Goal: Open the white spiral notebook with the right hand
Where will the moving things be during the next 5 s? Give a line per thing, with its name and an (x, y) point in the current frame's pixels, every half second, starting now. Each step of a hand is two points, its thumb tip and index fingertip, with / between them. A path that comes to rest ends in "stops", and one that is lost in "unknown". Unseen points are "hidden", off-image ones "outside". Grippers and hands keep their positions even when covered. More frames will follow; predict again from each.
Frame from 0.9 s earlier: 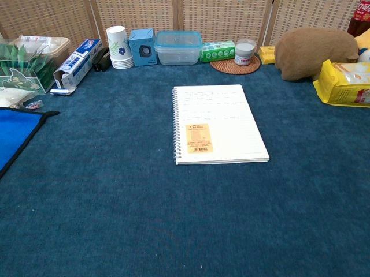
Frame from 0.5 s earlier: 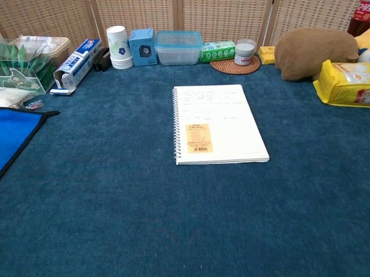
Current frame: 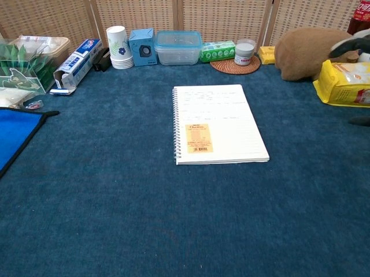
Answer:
white spiral notebook: (215, 124) (215, 124) (215, 124) (212, 123) (201, 118) (189, 112) (182, 107) (175, 104) (162, 100) (150, 102) (151, 108)
right robot hand: (349, 121)/(330, 55) (283, 147)/(255, 95) (275, 152)/(246, 103) (265, 153)/(234, 105) (246, 145)/(217, 93) (220, 121)/(196, 63) (186, 92)/(167, 29) (151, 72)/(141, 7) (125, 66)/(130, 3) (119, 76)/(132, 20) (161, 71)/(166, 15)

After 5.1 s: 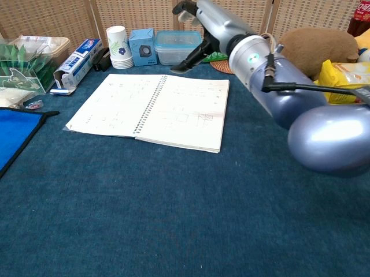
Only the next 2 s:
right robot hand: (171, 69)/(174, 12) (245, 88)/(232, 34) (336, 115)/(317, 58) outside outside

